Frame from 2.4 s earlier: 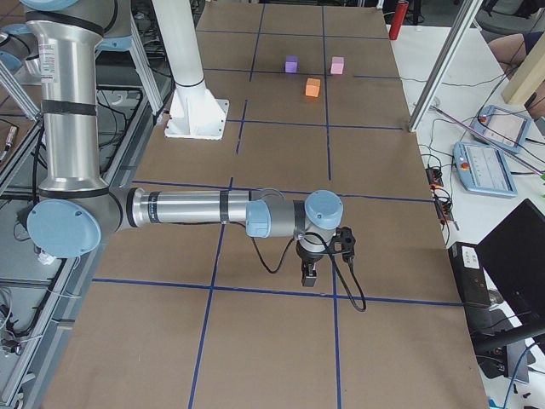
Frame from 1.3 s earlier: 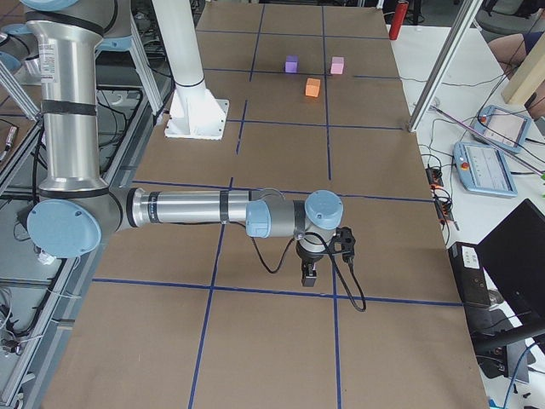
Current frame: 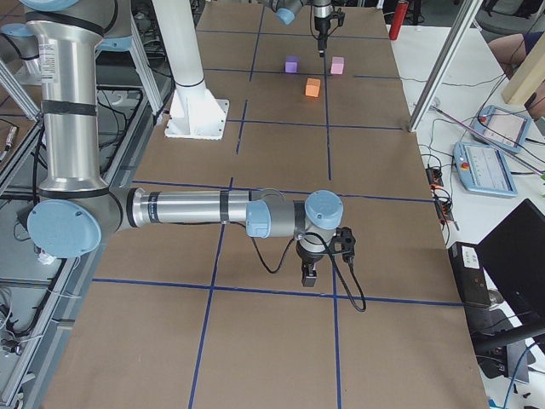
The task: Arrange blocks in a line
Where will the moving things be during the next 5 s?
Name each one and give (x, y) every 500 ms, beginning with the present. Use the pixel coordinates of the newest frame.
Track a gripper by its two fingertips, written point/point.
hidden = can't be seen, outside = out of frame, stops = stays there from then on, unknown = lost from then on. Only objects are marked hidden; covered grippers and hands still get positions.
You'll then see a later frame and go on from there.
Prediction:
orange block: (313, 88) (313, 88) (313, 88) (313, 88) (313, 88) (314, 85) (319, 71) (319, 67) (319, 63) stops
right gripper: (321, 57)/(323, 51) (318, 67)/(320, 61) (316, 78)/(318, 71) (313, 87)/(316, 80) (311, 90)/(314, 84) (312, 89)/(314, 82) (318, 75)/(320, 68) (317, 71)/(320, 65) (317, 67)/(319, 61) stops

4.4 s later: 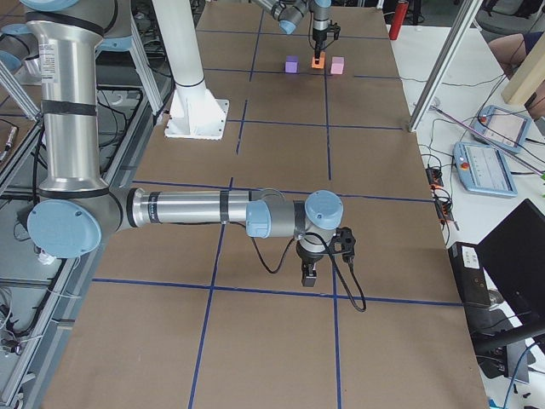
right gripper: (317, 64)/(318, 58) (318, 65)/(319, 59) (318, 66)/(319, 60) (317, 67)/(319, 61) (316, 68)/(318, 62) (316, 67)/(318, 61) (317, 59)/(318, 53) (317, 51)/(318, 45) (318, 46)/(318, 40) outside outside

